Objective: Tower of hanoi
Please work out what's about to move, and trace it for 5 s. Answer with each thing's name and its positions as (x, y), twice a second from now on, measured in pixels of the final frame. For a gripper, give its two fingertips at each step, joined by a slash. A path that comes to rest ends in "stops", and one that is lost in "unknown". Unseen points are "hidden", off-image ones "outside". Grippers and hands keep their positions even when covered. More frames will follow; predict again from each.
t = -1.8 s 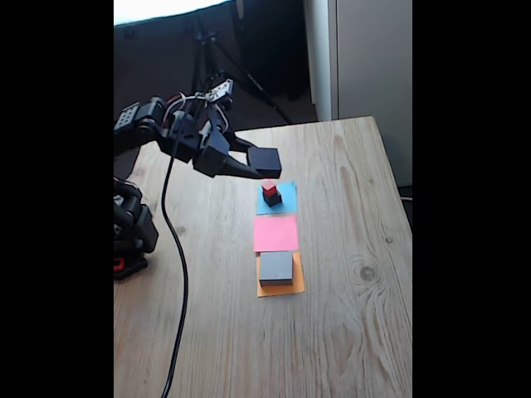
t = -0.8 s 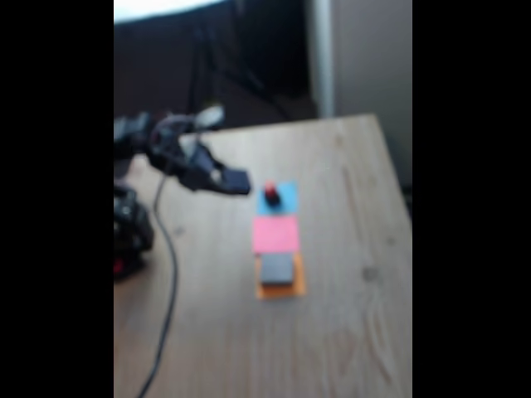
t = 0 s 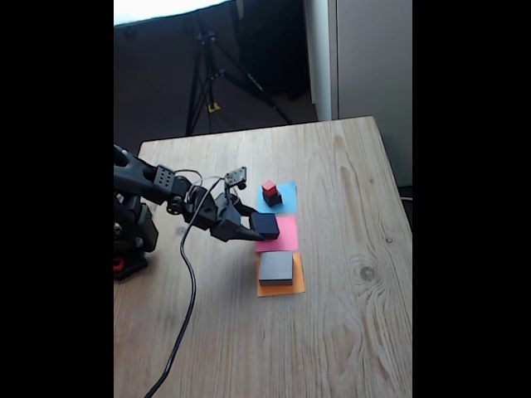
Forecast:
black robot gripper: (264, 239)/(262, 214) (271, 244)/(266, 219) (271, 243)/(267, 218) (271, 241)/(268, 215) (265, 223)/(263, 205) (245, 182)/(244, 177) (220, 155)/(218, 150) (234, 169)/(229, 156) (259, 183)/(249, 166) (265, 187)/(254, 168) (269, 189)/(257, 171)

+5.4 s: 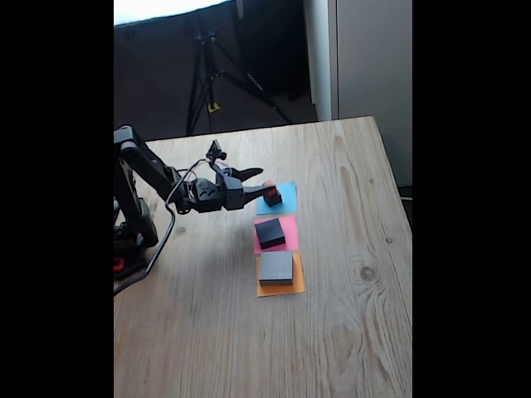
small red cube: (270, 188) (270, 188) (270, 188) (269, 188) (269, 187) (269, 187) (269, 187) (269, 184) (269, 179) (269, 174) (251, 154)
black robot gripper: (275, 187)/(264, 170) (274, 189)/(261, 172) (274, 191)/(262, 174) (276, 190)/(264, 174) (277, 190)/(265, 174) (277, 191)/(267, 176) (277, 191)/(270, 179) (277, 187)/(271, 177) (277, 181)/(271, 171) (276, 175)/(271, 165) (259, 156)/(254, 145)

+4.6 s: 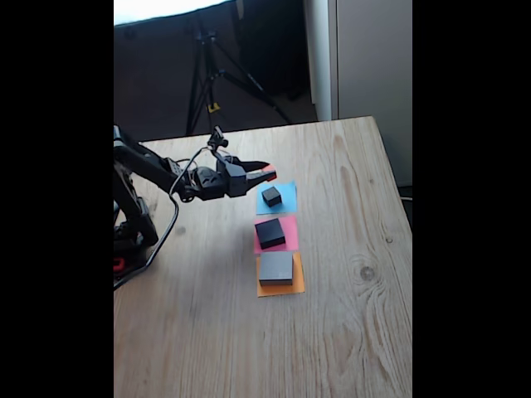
small red cube: (269, 172) (247, 150) (228, 135) (217, 153) (244, 231) (254, 240) (265, 249) (275, 258) stops
black robot gripper: (276, 174)/(270, 164) (255, 152)/(250, 141) (235, 137)/(232, 125) (222, 157)/(225, 143) (248, 237)/(252, 224) (259, 246)/(263, 232) (270, 255)/(273, 241) (280, 264)/(284, 250) (280, 263)/(284, 246) (279, 262)/(284, 243) (281, 251)/(285, 230)

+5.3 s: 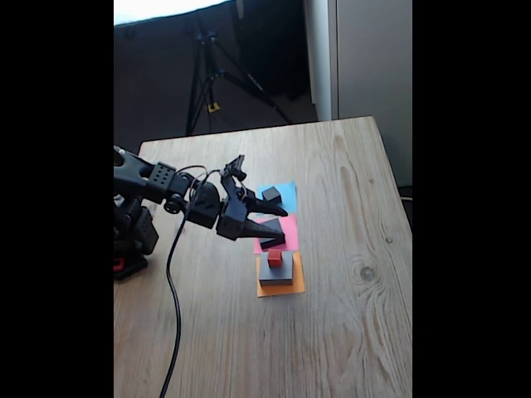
black robot gripper: (284, 235)/(288, 214) (231, 192)/(231, 187) (208, 159)/(206, 155) (224, 169)/(214, 154) (251, 188)/(234, 165) (264, 198)/(247, 175) (274, 205)/(257, 181) (281, 204)/(264, 182) (283, 202)/(266, 183) (281, 201)/(266, 184) (280, 201)/(268, 186)

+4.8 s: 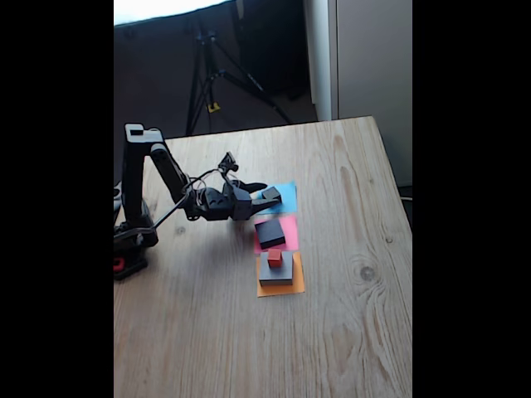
small black cube: (272, 197) (272, 197) (273, 197) (272, 186) (259, 172) (233, 148) (237, 180) (250, 208) (260, 222) (265, 226) (267, 226)
black robot gripper: (280, 201)/(268, 186) (280, 201)/(269, 187) (280, 201)/(270, 189) (280, 190)/(270, 179) (265, 177)/(258, 166) (235, 154)/(231, 140) (240, 186)/(237, 173) (253, 214)/(251, 200) (264, 228)/(261, 213) (267, 232)/(265, 216) (270, 232)/(268, 215)

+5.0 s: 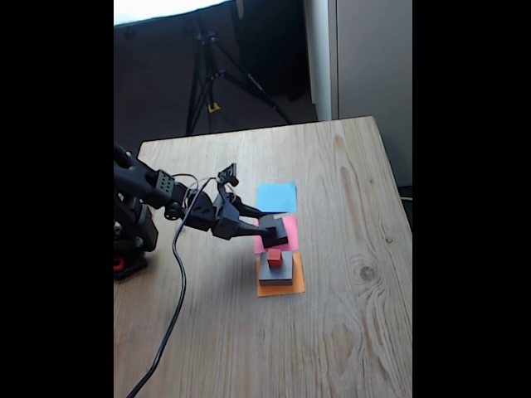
black robot gripper: (270, 232)/(268, 215) (266, 233)/(265, 215) (258, 223)/(257, 211) (250, 213)/(249, 206) (213, 214)/(215, 207) (214, 235)/(226, 210) (239, 262)/(252, 232) (256, 267)/(266, 237) (268, 268)/(276, 237) (272, 268)/(280, 238) (276, 269)/(282, 239)

